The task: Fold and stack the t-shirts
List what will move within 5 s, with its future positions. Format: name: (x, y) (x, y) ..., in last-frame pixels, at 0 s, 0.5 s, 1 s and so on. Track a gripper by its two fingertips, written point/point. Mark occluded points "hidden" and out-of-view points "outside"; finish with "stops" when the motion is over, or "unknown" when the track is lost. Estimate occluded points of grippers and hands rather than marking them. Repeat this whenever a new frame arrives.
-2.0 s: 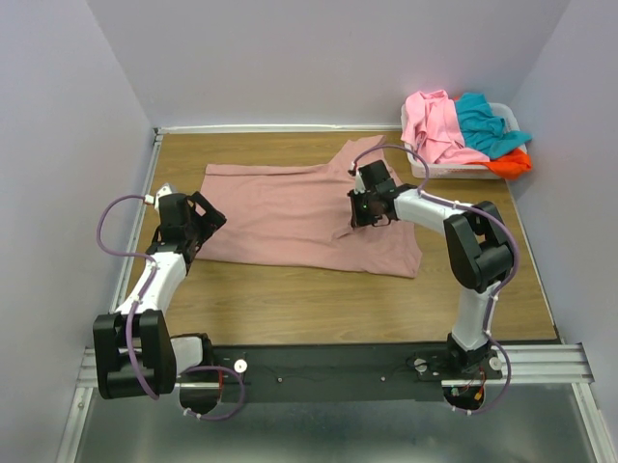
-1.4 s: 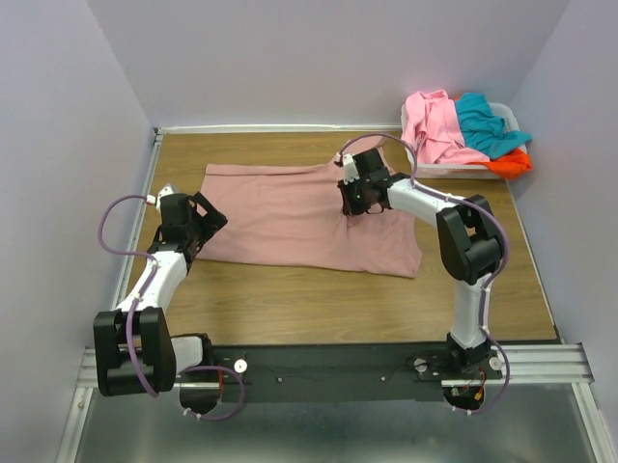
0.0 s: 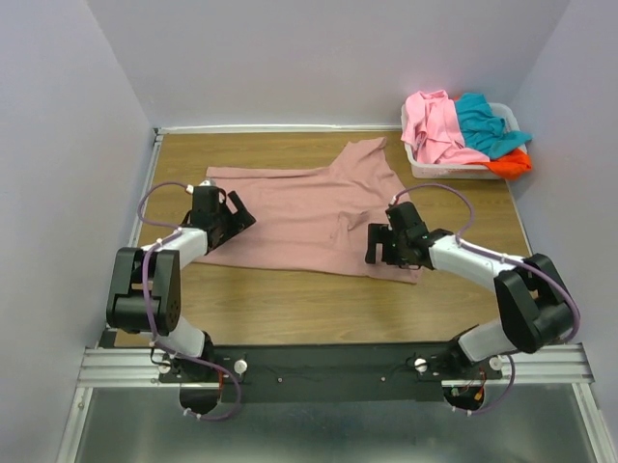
dusty pink printed t-shirt: (311, 218) (308, 236) (308, 240) stops
robot's left gripper: (230, 234)/(254, 220) (214, 259)/(236, 240) (203, 219)/(224, 200) (197, 208)/(212, 194) (203, 194)/(208, 190) stops
robot's right gripper: (368, 259)/(396, 260) (377, 270)/(406, 273) (381, 244)/(411, 248) (383, 243)/(415, 246) (383, 242)/(415, 244) (379, 231)/(411, 235) (343, 149)/(371, 153) (339, 150)/(363, 148) (339, 156)/(345, 155) (345, 158)/(345, 158) (346, 147)/(346, 147)

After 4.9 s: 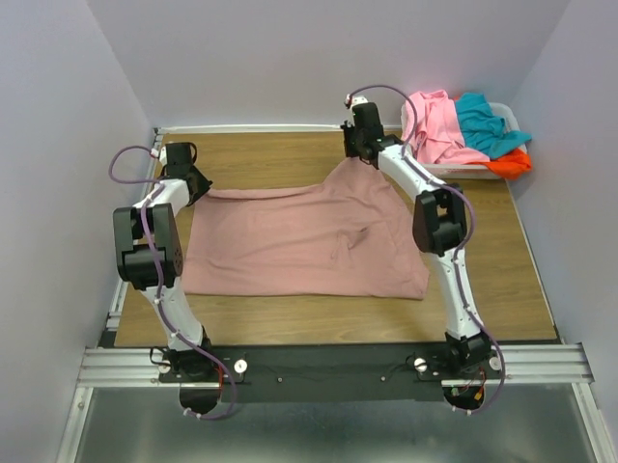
dusty pink printed t-shirt: (308, 240) (306, 243) (305, 248) (303, 252) stops
robot's left gripper: (204, 189)/(204, 189) (203, 194)/(203, 194) (201, 199)/(201, 199) (197, 211)/(197, 211) (182, 240)/(193, 229) (178, 228)/(199, 206) (205, 230)/(227, 212) (200, 230)/(222, 212) (199, 230)/(221, 212) (192, 217)/(215, 199) (191, 220)/(214, 201)
robot's right gripper: (346, 149)/(346, 149) (355, 174)/(355, 174) (373, 190)/(373, 190) (376, 220)/(376, 220) (364, 266)/(393, 271) (355, 234)/(387, 239) (385, 241)/(415, 247) (415, 260)/(447, 273) (362, 246)/(386, 252) (356, 256)/(371, 259) (363, 262)/(363, 262)

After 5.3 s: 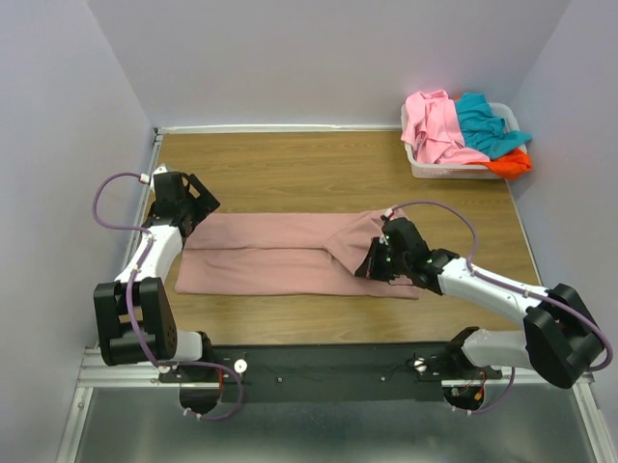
dusty pink printed t-shirt: (301, 254) (299, 257) (301, 258) (301, 258) (301, 258) (301, 258) (300, 253) (307, 244) (321, 234) stops
robot's left gripper: (191, 220)/(214, 201) (192, 222)/(215, 203) (201, 225)/(224, 208) (202, 223)/(225, 207) (202, 224)/(224, 208) (199, 217)/(222, 200) (234, 235)/(259, 224) (271, 260)/(296, 254) (309, 282)/(334, 281) (304, 266)/(331, 266) (269, 315)/(297, 308)
robot's right gripper: (356, 273)/(356, 273) (344, 290)/(358, 292) (375, 255)/(399, 260) (389, 266)/(389, 266) (385, 283)/(404, 289) (361, 252)/(389, 261) (361, 264)/(389, 274) (351, 185)/(377, 190) (316, 152)/(338, 153) (331, 140)/(358, 139) (363, 189)/(391, 193)

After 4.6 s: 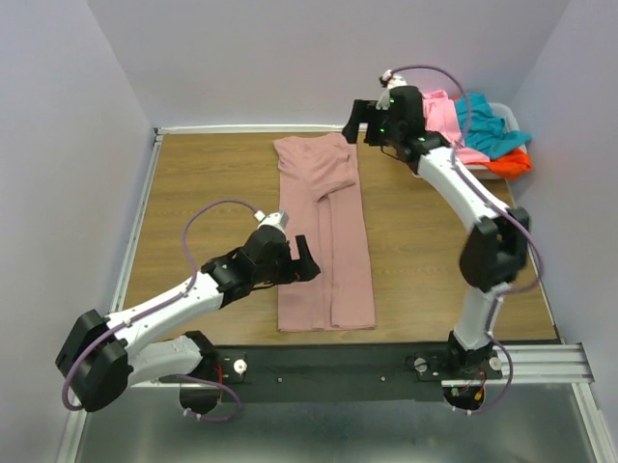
dusty pink printed t-shirt: (323, 232) (323, 232) (323, 232) (323, 232) (323, 231) (322, 222) (321, 206) (321, 196) stops
robot's left gripper: (291, 273)/(319, 271) (270, 320)/(296, 313) (281, 332)/(283, 331) (284, 326)/(284, 326) (287, 322)/(287, 322) (300, 290)/(300, 290) (291, 231)/(291, 231) (289, 198)/(289, 198) (292, 199)/(292, 199) (273, 199)/(299, 190) (253, 241)/(280, 231)
robot's right gripper: (343, 133)/(371, 133) (365, 195)/(393, 199) (364, 240)/(388, 246) (360, 306)/(379, 311) (370, 324)/(371, 324) (364, 274)/(364, 274) (357, 227)/(357, 227) (351, 198)/(351, 198) (354, 194)/(354, 194) (344, 184)/(366, 188) (308, 219)/(332, 218)

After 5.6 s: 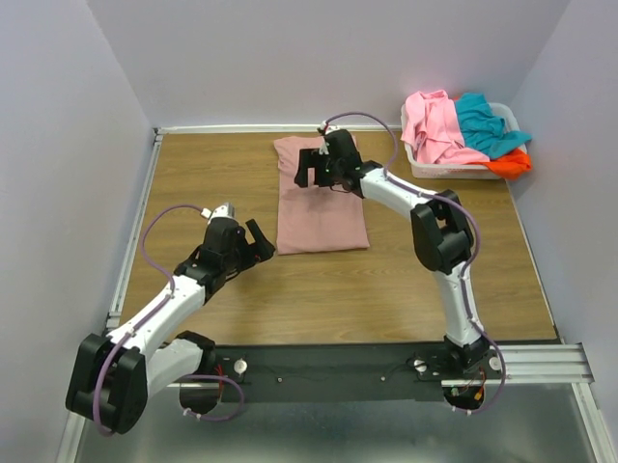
dusty pink printed t-shirt: (321, 194) (321, 194) (321, 194) (322, 202) (326, 235) (325, 229) (324, 214) (325, 207) stops
robot's left gripper: (247, 258)/(273, 247) (264, 254)/(287, 245) (284, 246)/(284, 246) (284, 252)/(284, 252) (291, 297)/(291, 297) (291, 255)/(291, 255) (277, 208)/(277, 208) (279, 180)/(279, 180) (281, 176)/(281, 176) (265, 174)/(291, 165) (296, 197)/(321, 192)
robot's right gripper: (295, 182)/(320, 179) (350, 215)/(378, 219) (358, 244)/(376, 248) (361, 253)/(361, 253) (369, 290)/(369, 290) (376, 252)/(376, 252) (376, 208)/(376, 208) (378, 180)/(378, 180) (371, 181)/(371, 181) (356, 174)/(381, 183) (336, 201)/(359, 208)

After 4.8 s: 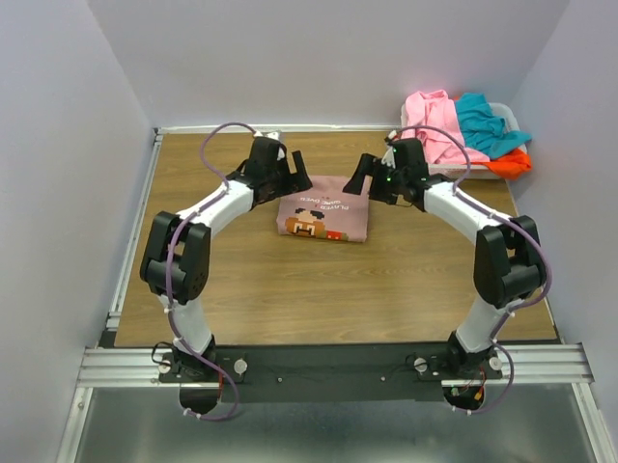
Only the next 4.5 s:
dusty pink printed t-shirt: (323, 208) (323, 208) (322, 211) (322, 211) (322, 211) (293, 202) (228, 180) (198, 175) (186, 173) (186, 173)
robot's left gripper: (284, 191)/(310, 184) (291, 215)/(316, 210) (284, 221)/(309, 216) (267, 215)/(293, 209) (280, 219)/(285, 218) (253, 192)/(253, 192) (185, 168)/(185, 168) (143, 173)/(143, 173) (142, 173)/(154, 163) (146, 135)/(173, 114)
robot's right gripper: (344, 190)/(368, 197) (335, 209)/(357, 216) (343, 210)/(366, 215) (373, 221)/(399, 226) (378, 225)/(405, 231) (382, 223)/(410, 228) (387, 224)/(416, 230) (390, 227)/(420, 233) (390, 227)/(420, 233) (393, 220)/(423, 227)

